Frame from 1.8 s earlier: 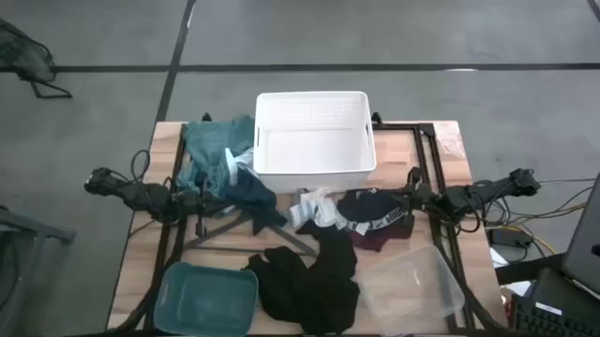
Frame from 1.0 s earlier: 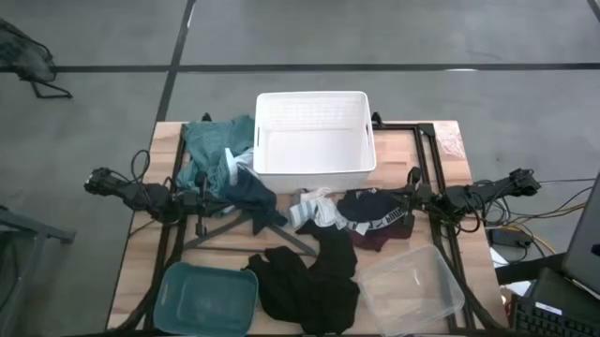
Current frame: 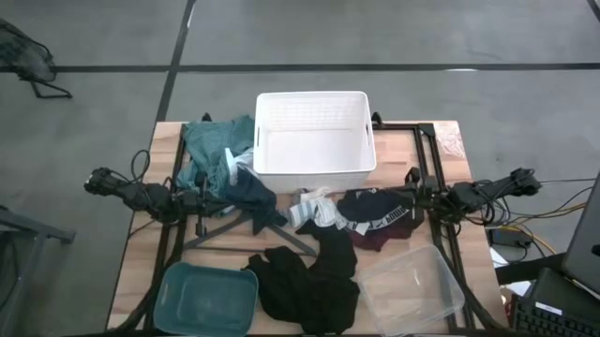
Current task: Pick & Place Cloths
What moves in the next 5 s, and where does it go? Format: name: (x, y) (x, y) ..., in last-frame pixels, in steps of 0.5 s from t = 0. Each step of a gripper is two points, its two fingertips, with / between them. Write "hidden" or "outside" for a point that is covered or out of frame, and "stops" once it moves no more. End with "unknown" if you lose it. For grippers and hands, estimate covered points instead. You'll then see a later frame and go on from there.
navy underwear with lettered waistband: (372, 210) (372, 210) (372, 210) (372, 210) (371, 210) (370, 209) (371, 206) (377, 197) (394, 198) (437, 256) (405, 275)
robot's right gripper: (384, 191)/(384, 191) (383, 203)/(384, 199) (376, 218)/(379, 209) (380, 213)/(383, 206) (381, 212)/(382, 209) (380, 207)/(380, 207) (381, 196)/(381, 196) (393, 181)/(393, 181) (421, 179)/(421, 179) (472, 231)/(472, 231) (427, 283)/(427, 283)

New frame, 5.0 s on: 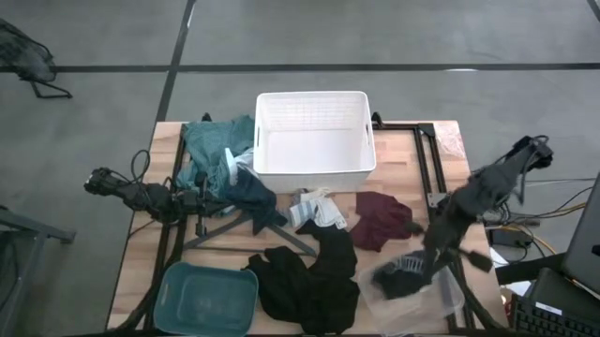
navy underwear with lettered waistband: (405, 275) (399, 288) (396, 301) (400, 303) stops
robot's right gripper: (427, 283)/(427, 283) (417, 300)/(416, 300) (407, 298)/(407, 298) (403, 299)/(398, 292) (405, 306)/(393, 292) (406, 307)/(392, 292) (395, 296)/(382, 278) (369, 251)/(364, 234) (368, 218)/(370, 207) (381, 207)/(386, 198) (386, 208)/(393, 201)

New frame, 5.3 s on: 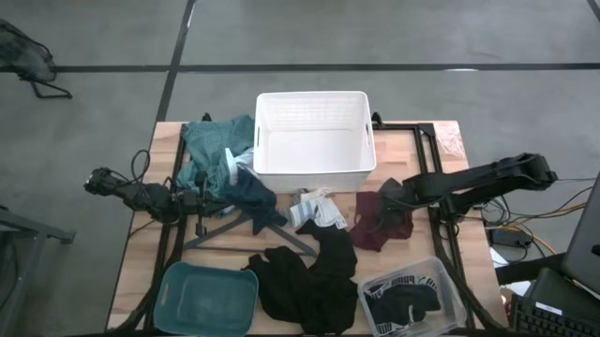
maroon cloth: (381, 221) (381, 221) (381, 221) (378, 219) (375, 217) (375, 213) (381, 207) (386, 239) (400, 269) (411, 292) (406, 296)
robot's right gripper: (386, 214)/(395, 205) (383, 220)/(392, 211) (385, 221)/(392, 213) (387, 217)/(387, 217) (380, 214)/(380, 214) (380, 203)/(380, 203) (392, 197)/(392, 197) (399, 226)/(399, 226) (412, 282)/(412, 282) (422, 295)/(422, 295) (411, 315)/(411, 315)

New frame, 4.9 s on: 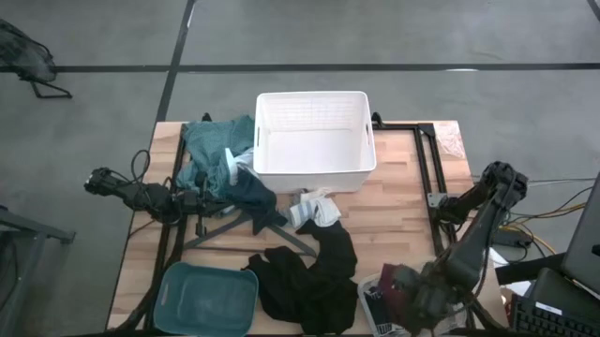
robot's right gripper: (412, 310)/(412, 310) (417, 311)/(417, 311) (415, 301)/(419, 298) (410, 305)/(423, 292) (406, 311)/(421, 292) (394, 305)/(406, 285) (387, 297)/(397, 279) (373, 280)/(381, 264) (334, 277)/(337, 259) (307, 257)/(310, 241) (309, 231)/(316, 220)

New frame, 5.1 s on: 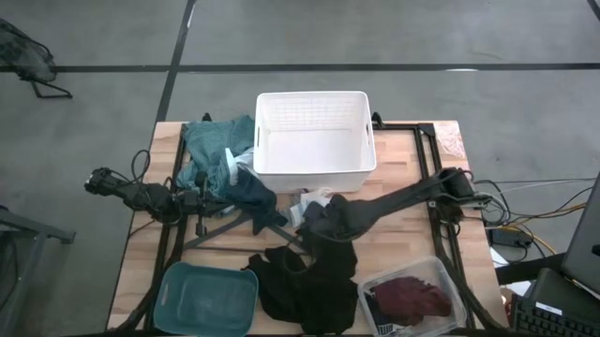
white sock: (326, 213) hidden hidden hidden hidden hidden hidden hidden hidden hidden (356, 217)
robot's right gripper: (312, 228)/(319, 217) (319, 220)/(325, 212) (320, 216)/(320, 215) (314, 211)/(314, 210) (310, 217)/(310, 217) (314, 220)/(314, 220) (335, 220)/(335, 220) (359, 211)/(360, 211) (354, 213)/(361, 208) (337, 221)/(347, 211) (316, 272)/(319, 260)

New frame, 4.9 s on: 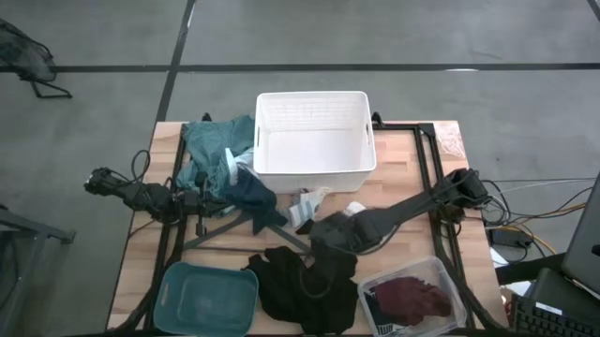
black garment: (308, 283) (308, 283) (308, 283) (308, 263) (308, 212) (313, 161) (334, 109) (321, 135) (325, 161) (327, 166) (327, 167)
robot's right gripper: (318, 258)/(322, 246) (315, 287)/(317, 275) (319, 293)/(320, 287) (314, 271)/(314, 271) (314, 201)/(314, 201) (337, 88)/(338, 87) outside (309, 53)/(309, 53) (304, 131)/(304, 131) (306, 150)/(312, 143) (318, 154)/(325, 138)

